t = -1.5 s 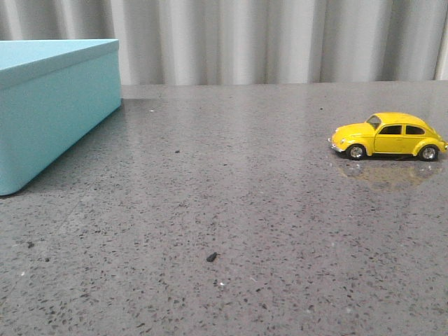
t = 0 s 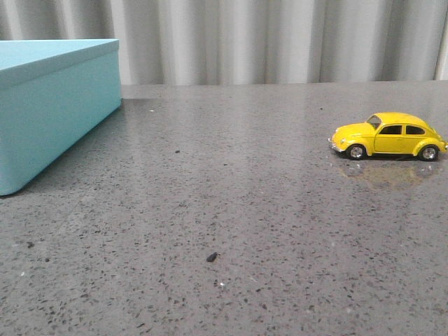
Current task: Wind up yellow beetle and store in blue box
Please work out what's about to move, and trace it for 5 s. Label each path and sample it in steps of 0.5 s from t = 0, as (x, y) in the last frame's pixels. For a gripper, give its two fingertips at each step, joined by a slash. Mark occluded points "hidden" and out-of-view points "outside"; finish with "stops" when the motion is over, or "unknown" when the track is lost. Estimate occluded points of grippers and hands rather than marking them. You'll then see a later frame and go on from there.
robot's right gripper: outside outside outside outside outside outside outside outside (442, 70)/(442, 70) (405, 116)/(405, 116) (399, 121)/(399, 121)

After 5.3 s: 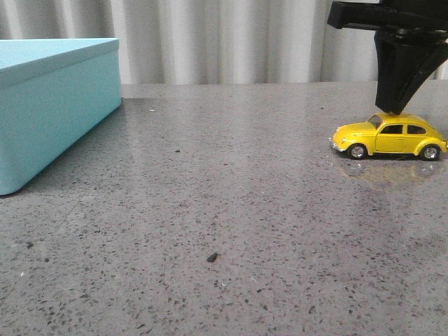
yellow toy beetle car: (389, 136) (386, 137) (387, 137) (407, 137) (429, 137) (444, 137) (424, 137) (314, 135) (125, 134) (129, 134) (131, 134)
robot's right gripper: (401, 126)/(401, 126) (399, 131)/(399, 131) (404, 132)/(404, 132) (424, 135)/(424, 135) (447, 135)/(447, 135) outside outside outside outside outside outside

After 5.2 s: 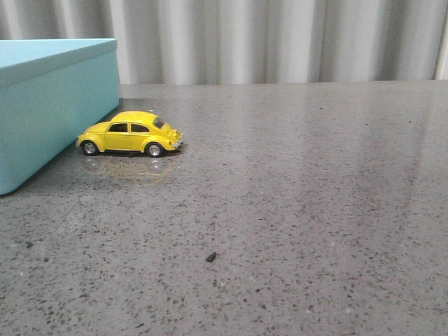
yellow toy beetle car: (131, 134) (131, 134) (131, 134) (131, 134) (131, 134) (131, 134) (131, 134) (131, 133) (129, 131) (133, 37) hidden
robot's left gripper: outside outside outside (137, 56)/(146, 79) (143, 123)/(147, 147) (143, 132)/(139, 160) (153, 147)/(151, 175) (153, 154)/(151, 174) (153, 152)/(151, 169) (166, 64)/(166, 78) outside

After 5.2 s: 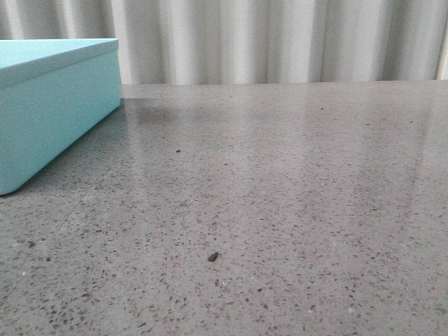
robot's left gripper: outside outside outside/(15, 119) outside/(24, 122) (4, 34)/(6, 34) outside outside outside stops

